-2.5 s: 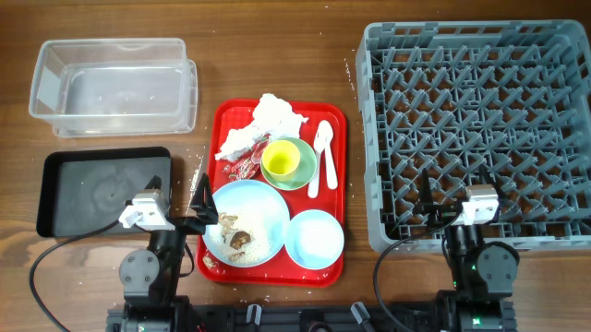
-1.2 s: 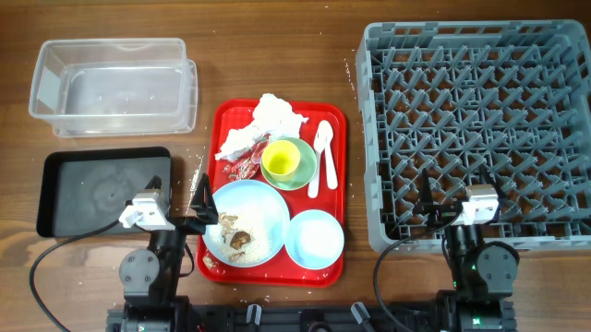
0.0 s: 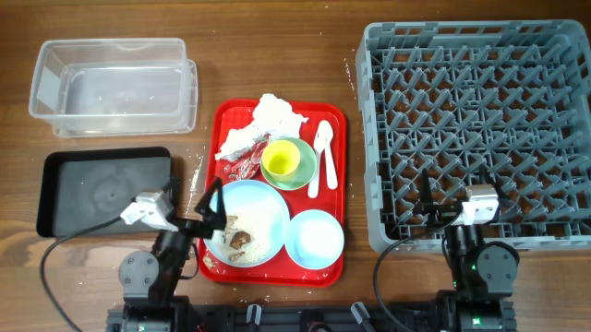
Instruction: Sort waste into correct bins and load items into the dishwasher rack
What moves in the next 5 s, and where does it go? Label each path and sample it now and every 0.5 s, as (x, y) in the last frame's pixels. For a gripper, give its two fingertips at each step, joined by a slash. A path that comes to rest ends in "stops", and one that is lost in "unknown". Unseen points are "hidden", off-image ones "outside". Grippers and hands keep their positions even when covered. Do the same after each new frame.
large crumpled white napkin: (277, 117) (277, 117) (277, 117) (277, 117) (277, 117) (277, 117) (270, 113) (232, 89) (195, 66) (159, 65) (123, 77)
small crumpled white napkin: (237, 143) (237, 143) (237, 143) (237, 143) (237, 143) (237, 143) (236, 143) (232, 140) (228, 138) stops
red wrapper: (247, 161) (247, 161) (247, 161) (247, 161) (247, 161) (247, 161) (246, 162) (243, 168) (240, 173) stops
robot's left gripper: (180, 177)/(217, 179) (224, 188)/(231, 188) (209, 187)/(235, 166) (200, 144)/(242, 124) (223, 130)/(244, 120) (238, 139)/(253, 132) (244, 135)/(244, 135) (235, 114)/(235, 114) (189, 57)/(189, 57) (103, 39)/(104, 38) (118, 79)/(151, 51)

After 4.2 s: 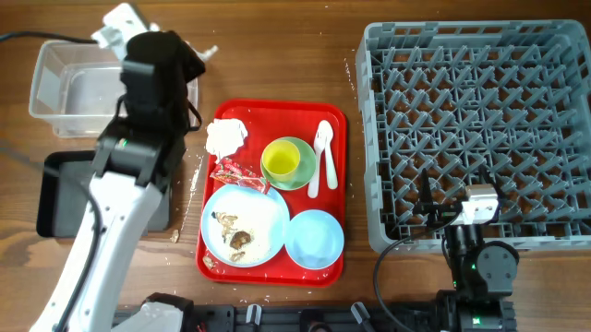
large crumpled white napkin: (180, 57) (144, 69) (109, 82) (94, 87) stops
small crumpled white napkin: (226, 137) (226, 137) (226, 137) (228, 137) (231, 136) (237, 129) (237, 109) (180, 70) (141, 63) (138, 82) (135, 101)
robot's left gripper: (158, 34)/(158, 34) (78, 82)/(104, 54) (166, 92)/(199, 71) (207, 140)/(234, 128) (210, 146)/(231, 137) (219, 144)/(235, 138) (227, 142)/(228, 142) (182, 78)/(182, 78) (106, 103)/(133, 66) (162, 130)/(183, 102) (208, 182)/(221, 157)

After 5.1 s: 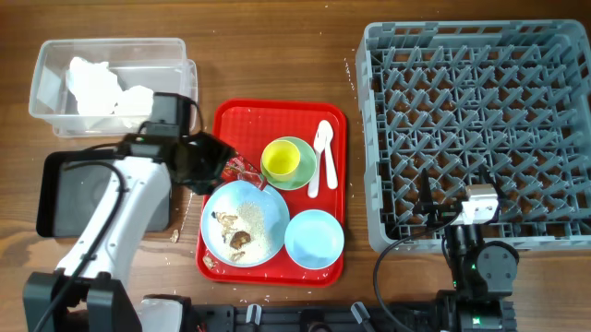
red wrapper: (240, 170) (240, 170) (240, 170) (240, 169) (234, 152) (185, 103) (124, 73) (125, 91) (127, 109) stops
robot's left gripper: (224, 179)/(236, 157) (235, 182)/(244, 163) (234, 175)/(243, 158) (233, 175)/(239, 162) (236, 167)/(236, 167) (176, 106)/(176, 106) (97, 98)/(107, 66) (135, 159)/(155, 116) (147, 221)/(169, 178) stops

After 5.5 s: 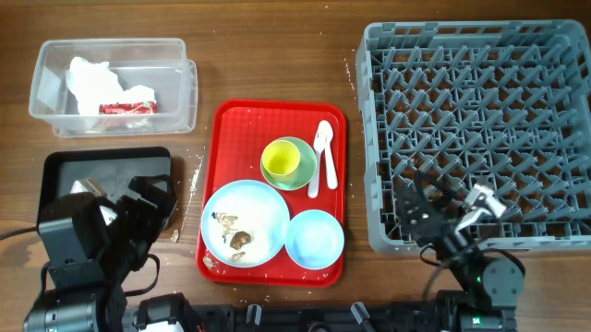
yellow cup: (281, 160) (281, 160) (281, 160) (281, 160) (281, 160) (281, 160) (281, 160) (281, 160) (312, 133) (361, 97) (393, 96)
robot's right gripper: (399, 185)/(414, 173) (424, 182)/(426, 161) (409, 154)/(418, 126) (372, 114)/(405, 97) (264, 164)/(303, 140) (252, 155)/(275, 148) (253, 166)/(271, 161) (260, 166)/(261, 165) (271, 159)/(272, 159) (390, 85)/(391, 85) (433, 76)/(434, 76)

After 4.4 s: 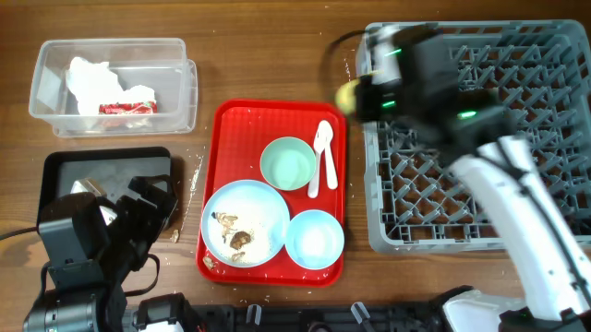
yellow cup: (355, 97) (387, 96) (418, 95) (428, 96) (423, 97) (426, 97) (433, 102) (439, 110) (443, 114) stops
robot's right gripper: (358, 91)/(359, 91) (435, 74)/(435, 75) (442, 86)/(442, 86) (444, 86)/(444, 86) (431, 89)/(431, 89) (437, 92)/(437, 93) (469, 115)/(471, 118) (461, 88)/(465, 91) (420, 78)/(427, 80) (425, 74)/(429, 75) (428, 76)/(430, 77)

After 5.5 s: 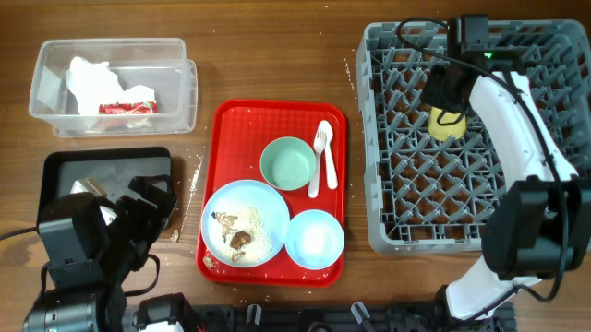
green bowl: (288, 163) (288, 163) (288, 163) (288, 163) (287, 162) (284, 156) (349, 119) (454, 101) (497, 108) (500, 114) (501, 117)
robot's right gripper: (443, 102)/(444, 102) (452, 110)/(454, 111) (297, 126)/(335, 116) (242, 160)/(272, 155) (254, 158)/(267, 157) (259, 162)/(263, 161) (288, 118)/(288, 118) (466, 87)/(466, 87) (484, 81)/(484, 81) (497, 91)/(497, 92) (524, 108)/(524, 112)

